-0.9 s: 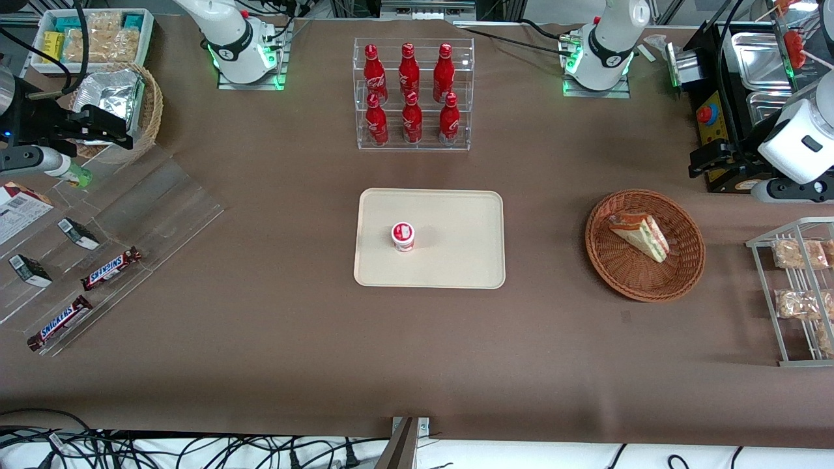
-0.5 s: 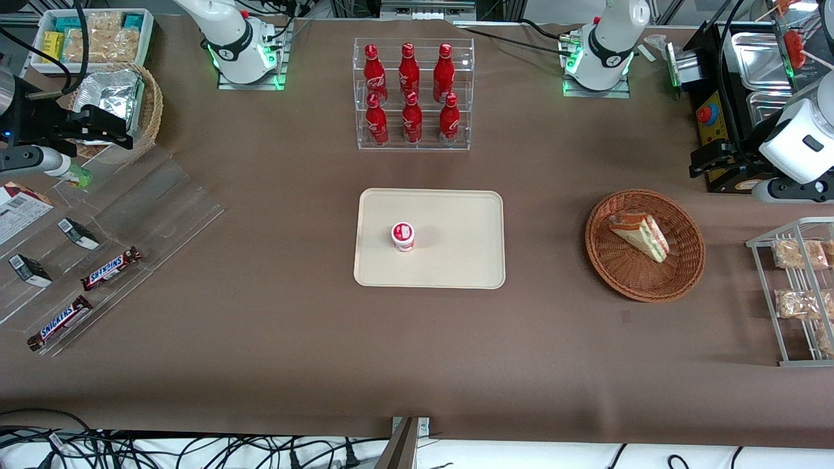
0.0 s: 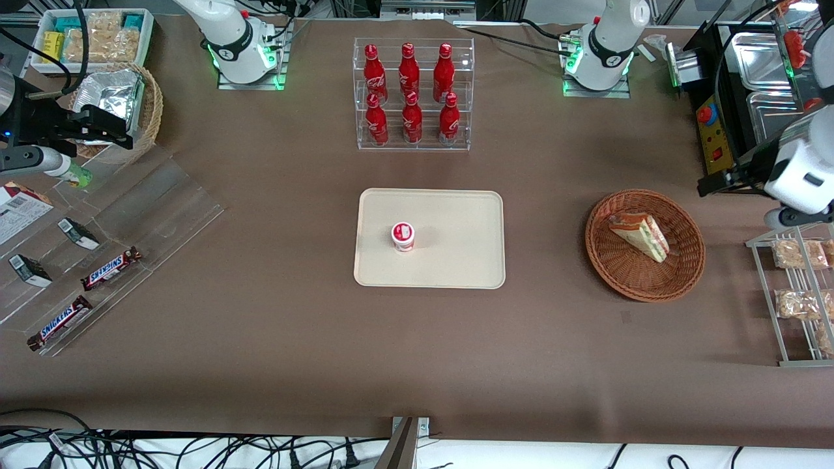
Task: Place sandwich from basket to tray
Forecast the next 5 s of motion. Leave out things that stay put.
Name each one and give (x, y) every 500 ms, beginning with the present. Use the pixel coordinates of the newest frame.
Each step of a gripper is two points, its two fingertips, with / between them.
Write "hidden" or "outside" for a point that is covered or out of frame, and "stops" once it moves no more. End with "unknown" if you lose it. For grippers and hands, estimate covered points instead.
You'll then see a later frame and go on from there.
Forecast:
wrapped triangular sandwich: (640, 234) (640, 234) (640, 234) (640, 234) (640, 234) (640, 234) (650, 231) (650, 225) (597, 219) (543, 225) (494, 234)
gripper: (702, 191)/(750, 180) (670, 225)/(702, 200) (650, 236)/(676, 211) (639, 240)/(661, 217) (631, 243)/(651, 220) (635, 238)/(644, 229) (646, 232)/(651, 227) (651, 222)/(657, 216) (591, 212)/(599, 208) (512, 217)/(520, 217) (474, 219)/(482, 221)

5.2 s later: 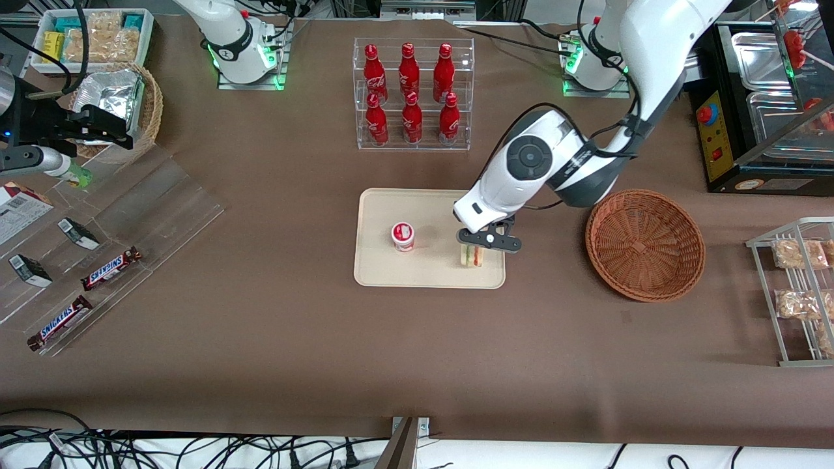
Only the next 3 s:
gripper: (470, 225)/(478, 226) (464, 226)/(471, 227) (456, 228)/(475, 228) (470, 239)/(510, 234) (531, 227)/(574, 209) (574, 218)/(618, 196) (680, 198)/(730, 185)

